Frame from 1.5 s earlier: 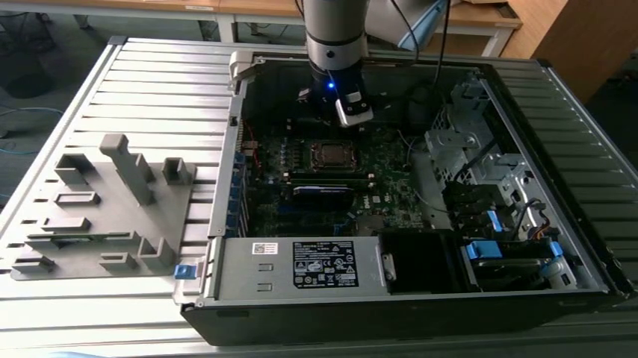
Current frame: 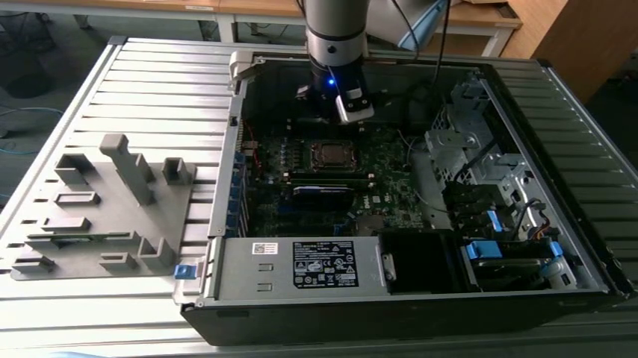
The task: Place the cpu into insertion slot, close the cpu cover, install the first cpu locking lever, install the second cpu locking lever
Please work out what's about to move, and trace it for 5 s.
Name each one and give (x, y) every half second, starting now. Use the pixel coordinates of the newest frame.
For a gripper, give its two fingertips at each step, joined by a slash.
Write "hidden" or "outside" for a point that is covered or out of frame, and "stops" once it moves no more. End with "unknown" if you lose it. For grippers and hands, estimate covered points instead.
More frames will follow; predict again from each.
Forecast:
gripper: (336, 129)/(336, 129) (332, 131)/(332, 131) (331, 132)/(330, 132) (330, 132)/(330, 132) (332, 132)/(331, 132) (336, 132)/(336, 132) (337, 135)/(337, 135) (337, 138)/(337, 138) (338, 142)/(338, 142) stops

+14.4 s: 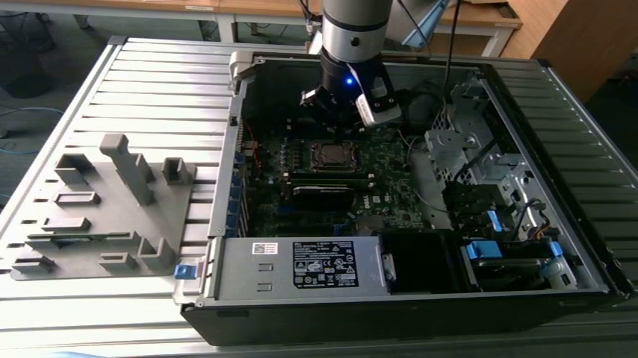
gripper: (341, 139)/(340, 139) (341, 140)/(340, 140) (341, 142)/(341, 142) (341, 143)/(341, 143) (341, 143)/(341, 143) (340, 144)/(340, 144) (340, 144)/(340, 144) (341, 148)/(340, 148) (339, 151)/(339, 151) stops

